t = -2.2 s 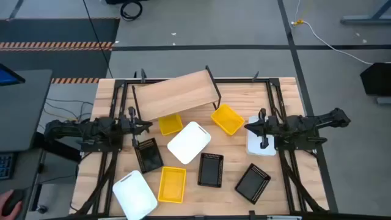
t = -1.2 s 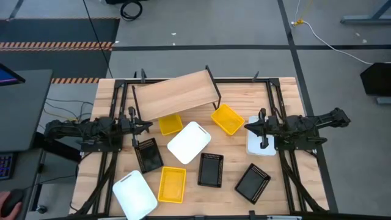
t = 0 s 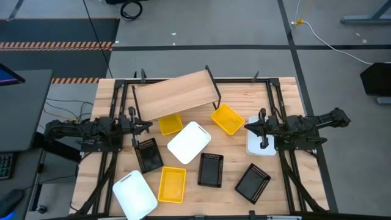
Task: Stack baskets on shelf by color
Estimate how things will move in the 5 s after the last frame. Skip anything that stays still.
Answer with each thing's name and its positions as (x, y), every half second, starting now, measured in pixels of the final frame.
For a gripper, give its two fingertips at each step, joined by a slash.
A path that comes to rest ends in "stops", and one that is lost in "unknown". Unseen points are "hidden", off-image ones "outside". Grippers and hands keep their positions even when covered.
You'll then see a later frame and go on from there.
robot's left gripper: (153, 123)/(153, 124) (153, 123)/(153, 124) (151, 120)/(151, 121) (151, 120)/(151, 121) (144, 111)/(144, 115) (151, 102)/(155, 113) (166, 106)/(169, 116) (166, 106)/(169, 117) stops
robot's right gripper: (243, 126)/(243, 126) (243, 126)/(243, 126) (244, 124)/(244, 124) (250, 117)/(250, 117) (250, 114)/(250, 114) (241, 113)/(242, 109) (233, 120)/(235, 116) (227, 136)/(228, 132) (238, 134)/(237, 130) (235, 132)/(234, 128) (231, 136)/(230, 132)

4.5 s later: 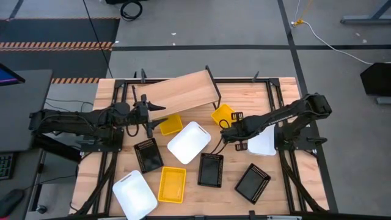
yellow basket: (228, 119) (221, 117) (215, 116) (209, 109) (204, 85) stops
robot's right gripper: (235, 133)/(234, 129) (230, 136)/(229, 132) (221, 139)/(221, 139) (203, 125)/(203, 125) (198, 102)/(198, 102) (197, 101)/(197, 101) (197, 103)/(196, 99) (202, 102)/(201, 98) (206, 100)/(205, 96) (201, 102)/(201, 97) (207, 129)/(208, 125)

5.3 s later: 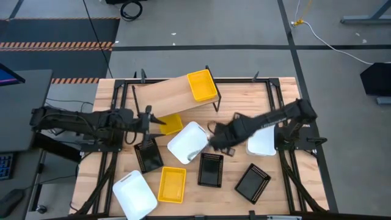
white basket: (189, 142) (189, 142) (189, 142) (189, 143) (190, 142) (193, 137) (189, 119) (175, 96) (169, 95) (162, 95) (160, 96)
yellow basket: (169, 120) (169, 120) (169, 120) (169, 120) (165, 118) (157, 114) stops
robot's left gripper: (167, 125)/(166, 136) (179, 144)/(177, 154) (176, 149)/(172, 157) (174, 149)/(170, 156) (174, 155)/(174, 155) (183, 158)/(183, 158) (180, 139)/(180, 139) (174, 115)/(174, 115) (168, 104)/(169, 104) (163, 113)/(163, 114) (161, 116)/(161, 116)
robot's right gripper: (231, 136)/(233, 132) (237, 144)/(239, 141) (228, 144)/(230, 140) (227, 137)/(229, 133) (228, 136)/(230, 132) (228, 135)/(230, 131) (228, 135)/(230, 131) (227, 135)/(229, 131) (228, 138)/(229, 134) stops

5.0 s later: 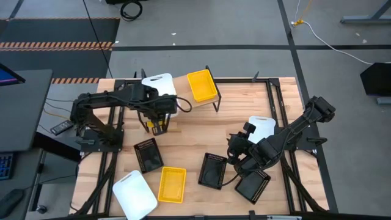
white basket: (160, 96) (155, 89) (148, 95) stops
robot's left gripper: (161, 116)/(161, 116) (156, 111)/(156, 112) (152, 113)/(152, 113) (151, 115)/(152, 116) (150, 111)/(151, 115) (149, 107)/(151, 111) (155, 112)/(156, 117) (155, 144)/(155, 149) (156, 165)/(156, 171) (155, 166)/(156, 177) (148, 167)/(150, 173)

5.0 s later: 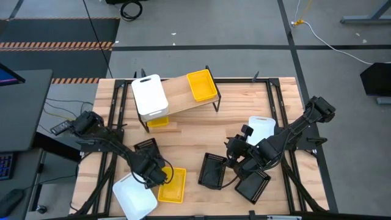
black mesh basket: (148, 155) (166, 146) (183, 137) (186, 108) (179, 91) (178, 90) (177, 90) (177, 91) (176, 92) (178, 97) (176, 94)
robot's left gripper: (148, 167)/(150, 173) (159, 170)/(159, 171) (181, 154)/(181, 154) (186, 125)/(186, 126) (182, 108)/(182, 108) (180, 106)/(180, 106) (181, 103)/(181, 104) (180, 102)/(181, 106) (179, 105)/(180, 108) (176, 111)/(176, 112) (176, 108)/(176, 109)

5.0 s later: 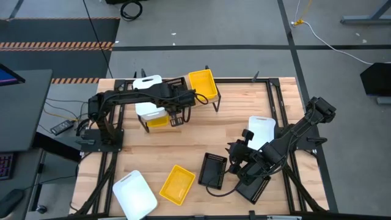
robot's left gripper: (176, 108)/(176, 109) (178, 105)/(178, 106) (177, 106)/(178, 108) (176, 103)/(178, 107) (177, 100)/(179, 108) (196, 114)/(196, 122) (187, 130)/(187, 137) (169, 130)/(168, 137) (161, 134)/(160, 141) (147, 132)/(146, 138) (145, 132)/(144, 138)
robot's right gripper: (226, 148)/(228, 144) (226, 149)/(227, 145) (226, 149)/(227, 145) (225, 149)/(227, 145) (225, 149)/(227, 145) (226, 150)/(228, 146) (228, 149)/(229, 145) (219, 153)/(220, 149) (248, 144)/(250, 140) (212, 152)/(213, 147) (195, 168)/(195, 163)

